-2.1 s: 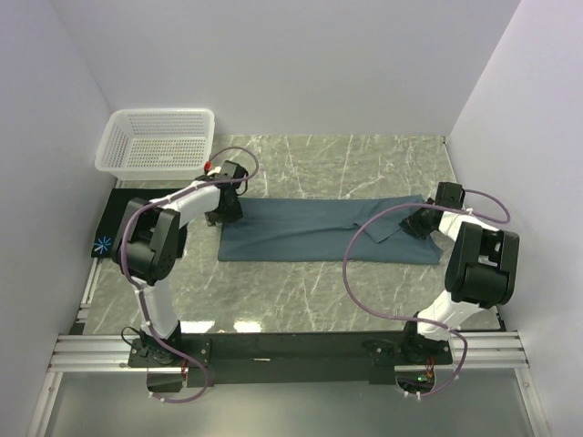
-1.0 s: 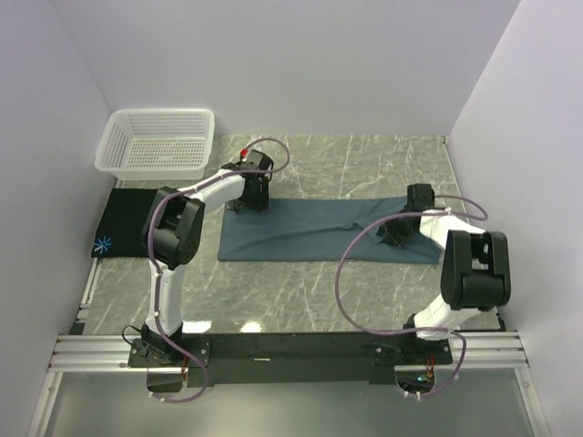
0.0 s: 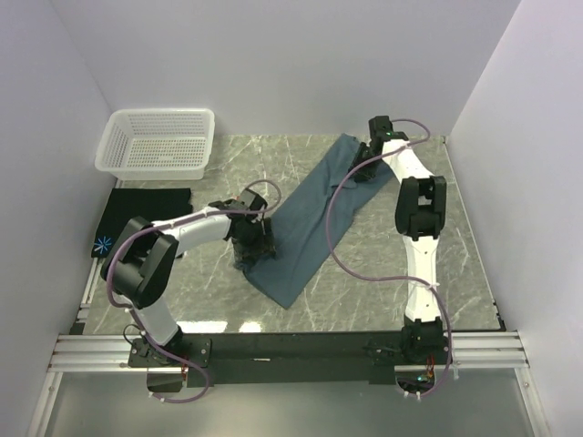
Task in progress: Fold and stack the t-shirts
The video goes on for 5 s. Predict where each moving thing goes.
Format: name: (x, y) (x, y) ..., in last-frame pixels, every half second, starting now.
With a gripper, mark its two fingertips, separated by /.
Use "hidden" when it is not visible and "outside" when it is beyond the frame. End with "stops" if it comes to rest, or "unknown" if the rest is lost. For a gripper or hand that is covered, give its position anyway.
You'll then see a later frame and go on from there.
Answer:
blue-grey t-shirt: (315, 221) (307, 226) (306, 229) (306, 229) (306, 229) (306, 229) (306, 229) (306, 229) (306, 230) (305, 231) (304, 234)
robot's left gripper: (255, 265)/(276, 259) (272, 286)/(295, 280) (255, 292)/(283, 284) (242, 273)/(270, 264) (231, 293)/(258, 286) (234, 294)/(260, 286) (234, 295)/(259, 288) (235, 296)/(258, 290) (238, 297)/(253, 294) (244, 298)/(244, 298) (240, 301)/(240, 301)
robot's right gripper: (346, 179)/(352, 182) (323, 174)/(328, 177) (350, 166)/(356, 170) (351, 189)/(361, 195) (335, 291)/(349, 295) (312, 303)/(330, 306) (307, 316)/(324, 317) (314, 319)/(316, 319) (315, 319)/(315, 319) (319, 320)/(319, 320) (324, 323)/(324, 323)

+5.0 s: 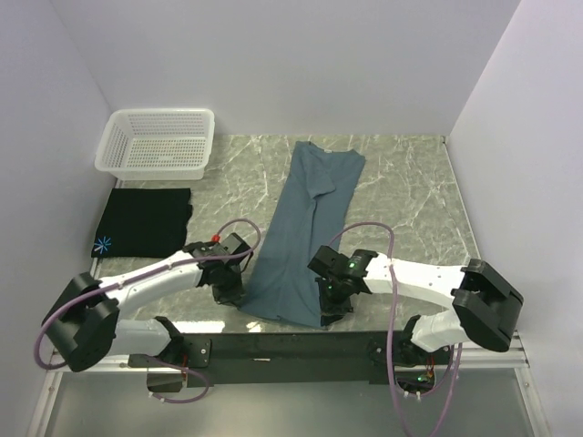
blue-grey t-shirt: (303, 236) (309, 215) (312, 205) (313, 199) (314, 198) (315, 198) (319, 198) (319, 199) (306, 212) (304, 212) (301, 210)
robot's left gripper: (239, 304)/(239, 304) (257, 250)/(257, 250) (274, 202)/(274, 202) (279, 194)/(279, 194) (268, 191)/(283, 188) (280, 205)/(290, 202) (281, 237)/(286, 236) (282, 241)/(285, 239) (267, 256)/(282, 252) (279, 203)/(282, 201) (265, 206)/(271, 202)
robot's right gripper: (324, 324)/(324, 324) (334, 275)/(334, 275) (345, 229)/(345, 229) (351, 211)/(351, 211) (349, 210)/(355, 211) (334, 194)/(335, 194) (319, 215)/(320, 215) (338, 169)/(340, 169) (316, 206)/(319, 207) (323, 206)/(325, 208) (332, 200)/(333, 202)

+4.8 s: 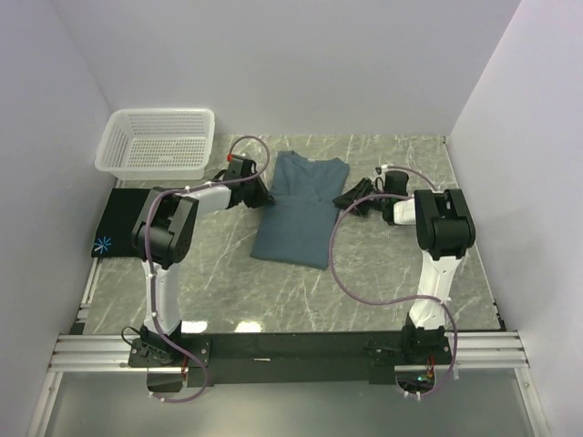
blue-grey t-shirt: (302, 210) (300, 210) (300, 211) (300, 213) (300, 213) (300, 213) (300, 213) (301, 214) (296, 225) (296, 226) (294, 232)
robot's left gripper: (270, 202)/(273, 200) (269, 218)/(276, 214) (265, 251)/(267, 250) (257, 256)/(259, 255) (235, 262)/(252, 251) (236, 260)/(257, 254) (244, 258)/(258, 256) (259, 260)/(259, 260) (262, 279)/(262, 279) stops
robot's right gripper: (333, 201)/(334, 203) (293, 222)/(294, 223) (288, 257)/(289, 258) (314, 268)/(315, 269) (328, 259)/(331, 262) (332, 263)/(347, 265) (329, 272)/(344, 273) (326, 269)/(340, 270) (326, 272)/(338, 274) (325, 279)/(336, 280) (328, 280)/(328, 280)

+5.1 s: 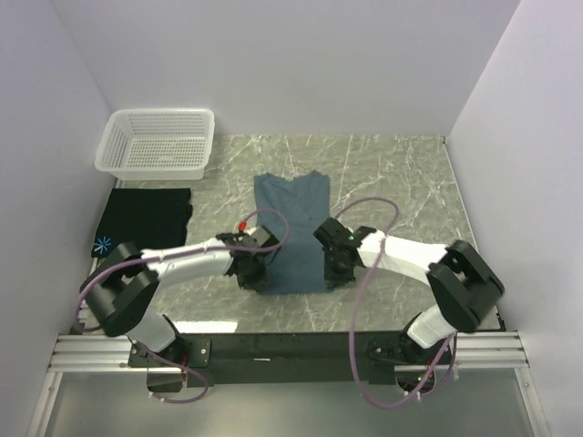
blue-grey t-shirt: (293, 234) (298, 263) (294, 247) (291, 244) (291, 240) (291, 238) (289, 236) (286, 233) stops
robot's left gripper: (260, 289)/(260, 289) (267, 309)/(267, 309) (253, 245)/(253, 245) (249, 224)/(249, 224) (248, 226)/(251, 225) (231, 227)/(254, 216) (258, 213)/(270, 207) (250, 201)/(265, 193) (263, 206)/(276, 199) (258, 240)/(267, 232) (261, 240)/(266, 238)
robot's right gripper: (331, 287)/(331, 287) (349, 293)/(349, 293) (335, 234)/(335, 234) (322, 211)/(322, 211) (318, 210)/(320, 211) (316, 190)/(322, 190) (297, 203)/(300, 205) (302, 194)/(305, 197) (290, 211)/(292, 214) (303, 231)/(304, 233) (295, 234)/(296, 235)

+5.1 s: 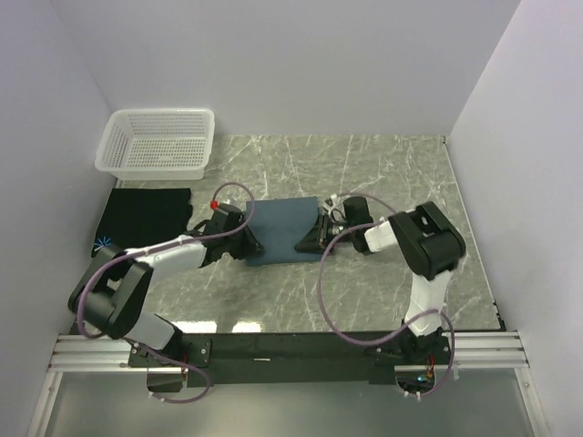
robot's left gripper: (260, 250)/(263, 249) (250, 257)/(253, 255) (249, 261)/(251, 259) (248, 262)/(250, 260) (243, 264)/(246, 262) (237, 264)/(242, 261) (212, 254)/(228, 243) (186, 255)/(209, 237) (187, 255)/(210, 237) (195, 257)/(217, 239) (233, 253)/(252, 235)
robot's right gripper: (296, 247)/(297, 248) (298, 240)/(299, 241) (269, 245)/(270, 246) (266, 213)/(267, 214) (286, 219)/(287, 220) (314, 243)/(315, 243) (310, 235)/(316, 236) (252, 266)/(263, 255) (254, 273)/(261, 262) (258, 264)/(258, 264) (258, 253)/(258, 253)

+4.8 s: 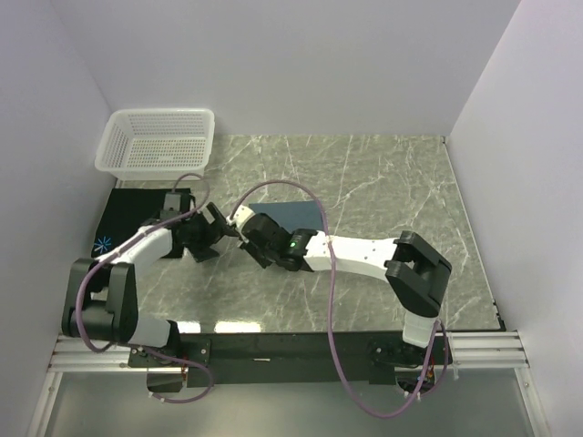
blue-grey t-shirt: (287, 235) (286, 235) (283, 235) (250, 230) (203, 225) (169, 218) (158, 214) (152, 214) (145, 214) (138, 214) (136, 216)
robot's left gripper: (219, 253)/(238, 235) (249, 248)/(266, 229) (260, 239)/(260, 239) (225, 228)/(225, 228) (177, 216)/(177, 216) (145, 199)/(145, 199) (130, 201)/(130, 201) (121, 212)/(121, 212) (112, 213)/(112, 213) (109, 211)/(112, 211) (97, 211)/(116, 207)
robot's right gripper: (257, 253)/(257, 253) (258, 256)/(258, 256) (257, 258)/(257, 258) (263, 260)/(282, 246) (296, 263)/(318, 250) (300, 264)/(321, 251) (300, 264)/(322, 251) (301, 265)/(322, 253) stops

